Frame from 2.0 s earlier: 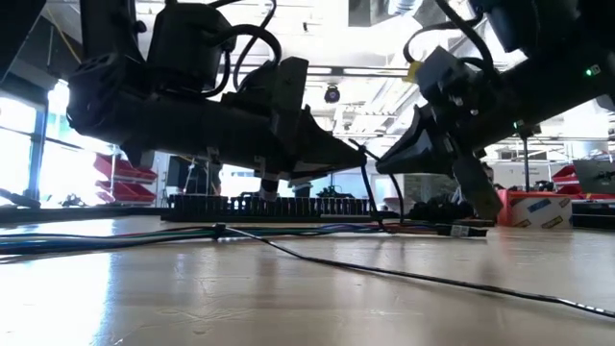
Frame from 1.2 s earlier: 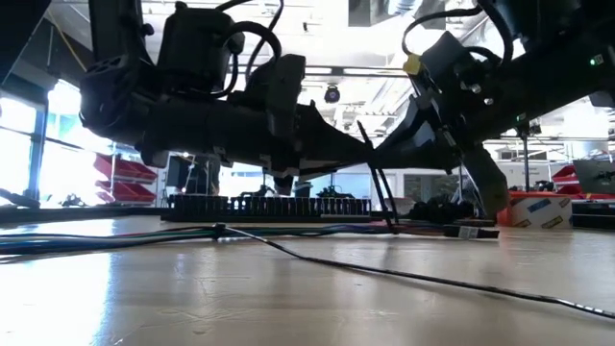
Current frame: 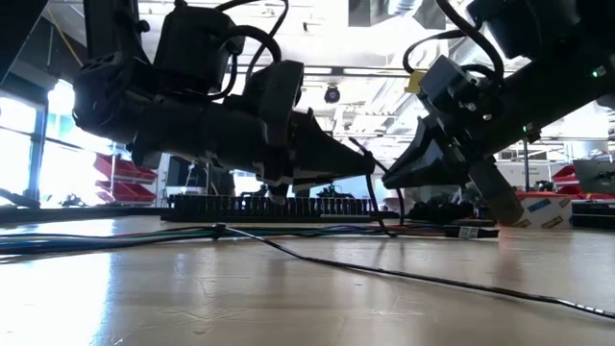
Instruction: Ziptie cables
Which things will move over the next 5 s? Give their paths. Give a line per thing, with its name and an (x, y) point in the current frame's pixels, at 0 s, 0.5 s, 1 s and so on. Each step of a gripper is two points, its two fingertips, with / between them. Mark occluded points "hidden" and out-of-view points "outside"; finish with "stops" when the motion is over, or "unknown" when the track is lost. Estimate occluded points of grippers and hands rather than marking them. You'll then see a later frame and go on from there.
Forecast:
black zip tie: (383, 187) (385, 183) (389, 186) (394, 189) (397, 192) (397, 192) (397, 192) (392, 198) (385, 201) (385, 184) (393, 182)
black zip tie: (408, 275) (408, 278) (408, 278) (408, 278) (408, 278) (408, 278) (408, 278) (408, 278) (409, 280) (414, 287) (423, 281)
robot's left gripper: (373, 171)/(373, 171) (374, 173)/(374, 173) (378, 164)/(378, 164) (335, 135)/(335, 135) (375, 120)/(357, 129) (402, 192)/(368, 209) (404, 159)/(368, 177) (402, 203)/(389, 210) (371, 215)/(370, 215) (379, 166)/(379, 166) (390, 170)/(390, 170)
robot's right gripper: (384, 185)/(384, 184) (377, 174)/(377, 174) (377, 195)/(373, 186) (404, 173)/(387, 146) (476, 171)/(462, 165) (469, 168)/(459, 160) (466, 166)/(456, 158) (478, 169)/(463, 163) (470, 252)/(458, 240) (448, 232)/(447, 231) (450, 235)/(440, 224)

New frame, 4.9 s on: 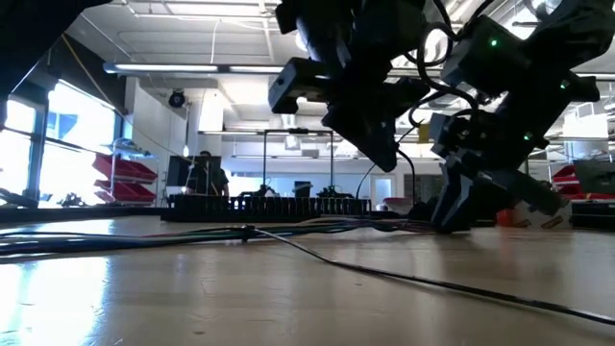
black zip tie: (389, 184) (410, 176) (419, 176) (418, 182) (418, 188) (420, 189) (423, 188) (412, 179) (397, 170) (405, 184) (406, 186)
black zip tie: (423, 281) (424, 285) (425, 285) (426, 282) (426, 280) (427, 280) (427, 283) (427, 277) (428, 266) stops
robot's left gripper: (388, 171)/(388, 171) (419, 156)/(419, 156) (433, 157)/(433, 157) (432, 169)/(432, 169) (431, 169)/(431, 169) (424, 172)/(421, 172) (432, 174)/(429, 174) (423, 163)/(423, 163) (388, 157)/(388, 157) (388, 150)/(389, 158) (409, 154)/(414, 161)
robot's right gripper: (444, 235)/(438, 229) (475, 176)/(465, 173) (455, 130)/(450, 131) (452, 131)/(445, 131) (439, 139)/(437, 138) (446, 130)/(446, 130) (449, 128)/(449, 128) (448, 129)/(448, 129) (437, 127)/(437, 127) (416, 135)/(416, 135) (414, 135)/(414, 135)

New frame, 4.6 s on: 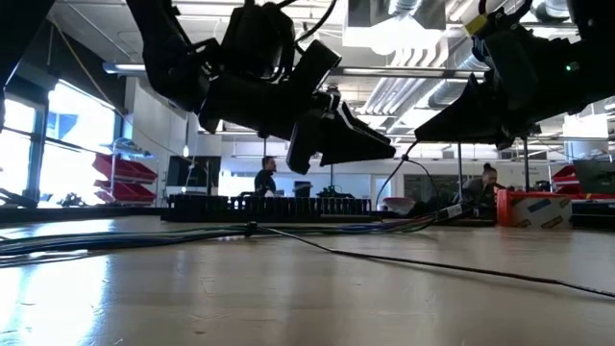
multicolored cable bundle: (229, 232) (229, 232) (229, 232) (229, 232) (229, 232) (243, 235) (248, 236) (251, 236) (253, 236) (259, 234) (269, 232)
black zip tie: (406, 186) (406, 186) (406, 186) (406, 186) (406, 186) (390, 189) (386, 187) (392, 187) (396, 187) (402, 178) (429, 142)
black zip tie: (428, 264) (428, 264) (428, 264) (428, 264) (428, 264) (448, 265) (452, 265) (452, 265) (452, 265) (452, 267) (455, 270)
robot's left gripper: (392, 145)/(394, 153) (414, 157)/(418, 163) (419, 170)/(419, 170) (414, 159)/(414, 159) (411, 166)/(411, 166) (394, 137)/(394, 137) (405, 144)/(405, 144) (423, 150)/(423, 150) (421, 154)/(421, 154) (422, 154)/(422, 154) (413, 171)/(413, 171)
robot's right gripper: (415, 136)/(415, 136) (414, 135)/(414, 135) (417, 145)/(417, 146) (471, 192)/(465, 189) (462, 232)/(456, 227) (485, 221)/(484, 221) (484, 222)/(471, 212) (461, 134)/(453, 133) (416, 134)/(417, 132) (416, 126)/(416, 126) (492, 4)/(492, 4)

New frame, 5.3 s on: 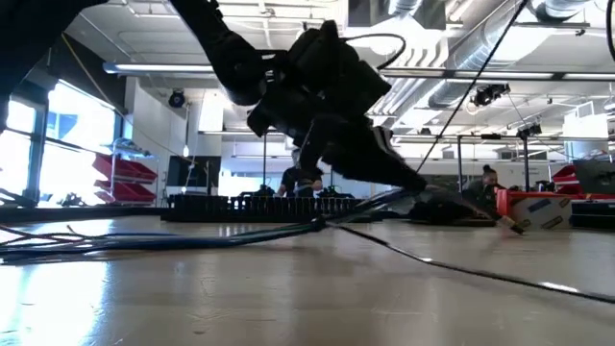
multicolored cable bundle: (269, 234) (252, 236) (252, 236) (252, 236) (252, 236) (252, 236) (252, 236) (252, 236) (246, 232) (253, 222) (270, 201)
black zip tie: (456, 111) (452, 183) (490, 204) (490, 204) (490, 204) (490, 204) (490, 204) (490, 205) (478, 195) (483, 175) (497, 134)
black zip tie: (461, 269) (447, 274) (447, 274) (447, 274) (447, 274) (447, 274) (447, 274) (447, 274) (431, 280) (435, 272) (456, 234)
black slotted cable duct: (269, 207) (269, 207) (269, 207) (269, 207) (268, 199) (267, 171) (272, 167) (279, 210) stops
robot's left gripper: (412, 204)/(412, 204) (400, 218)/(399, 219) (364, 153)/(363, 152) (285, 183)/(290, 183) (273, 214)/(275, 216) (273, 158)/(273, 158) (291, 159)/(291, 159) (296, 190)/(298, 190) (267, 149)/(263, 145) (233, 215)/(235, 216) (266, 265)/(281, 264)
robot's right gripper: outside outside (486, 110)/(482, 118) (435, 164)/(431, 160) (419, 162)/(414, 160) (428, 163)/(421, 161) (464, 224)/(450, 218) (486, 247)/(482, 246) (454, 195)/(453, 195) (445, 133)/(445, 133) (453, 102)/(453, 102)

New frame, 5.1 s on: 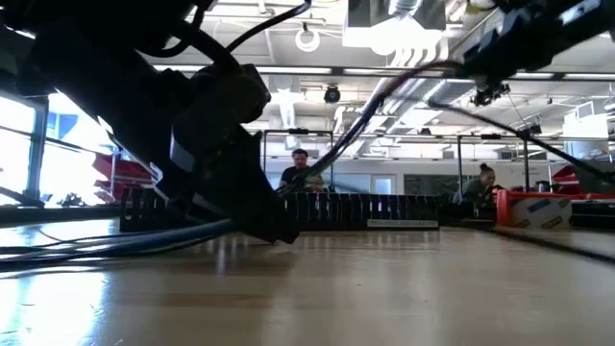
multicolored cable bundle: (274, 196) (279, 180) (235, 120) (261, 174) (265, 206) (267, 217) stops
black zip tie: (500, 125) (509, 125) (461, 183) (423, 199) (444, 207) (435, 164) (447, 157) stops
black zip tie: (461, 225) (466, 210) (183, 213) (253, 224) (271, 102) (315, 105) (313, 109) stops
robot's left gripper: (262, 265)/(275, 266) (250, 248)/(250, 248) (130, 143)/(130, 143) (132, 203)/(132, 203) (111, 210)/(108, 214) (167, 154)/(169, 156) (194, 152)/(198, 149) (194, 154)/(197, 150) (194, 155)/(197, 152) (192, 152)/(195, 149) (190, 150)/(192, 148)
robot's right gripper: (457, 75)/(457, 75) (481, 59)/(481, 59) (428, 107)/(428, 107) (412, 150)/(412, 150) (423, 185)/(423, 185) (447, 206)/(438, 200) (325, 131)/(322, 131) (316, 217)/(309, 213) (338, 229)/(335, 226) (337, 223)/(337, 223) (321, 174)/(320, 174)

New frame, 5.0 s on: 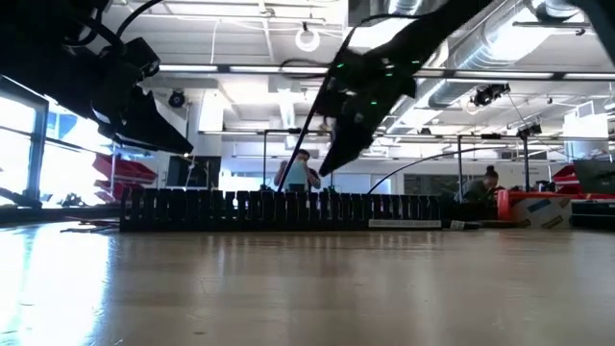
multicolored cable bundle: (269, 217) (282, 219) (295, 220) (298, 220) (298, 220) (298, 220) (298, 220) (293, 214) (289, 209) (298, 213) (315, 220)
black zip tie: (449, 155) (446, 149) (443, 143) (442, 142) (442, 142) (442, 142) (442, 142) (403, 162) (362, 166) (362, 120) (384, 195)
black zip tie: (313, 110) (301, 104) (288, 99) (285, 98) (285, 98) (285, 98) (285, 98) (277, 97) (267, 98) (259, 107) (240, 104)
black slotted cable duct: (281, 210) (290, 211) (300, 212) (302, 212) (302, 212) (302, 212) (302, 212) (291, 209) (282, 205) (290, 207) (303, 213)
robot's left gripper: (190, 150)/(192, 148) (196, 160)/(199, 159) (207, 169)/(209, 166) (207, 170)/(209, 167) (208, 168)/(210, 166) (208, 169)/(210, 166) (210, 166)/(212, 163) (210, 166)/(212, 163) (212, 163)/(215, 159) (222, 136)/(221, 129) (203, 177)/(206, 175)
robot's right gripper: (321, 174)/(320, 174) (340, 205)/(339, 205) (325, 191)/(320, 189) (329, 225)/(325, 218) (355, 248)/(349, 245) (381, 227)/(374, 224) (363, 214)/(357, 211) (312, 199)/(305, 198) (284, 228)/(284, 222) (289, 229)/(286, 222) (286, 187)/(279, 183)

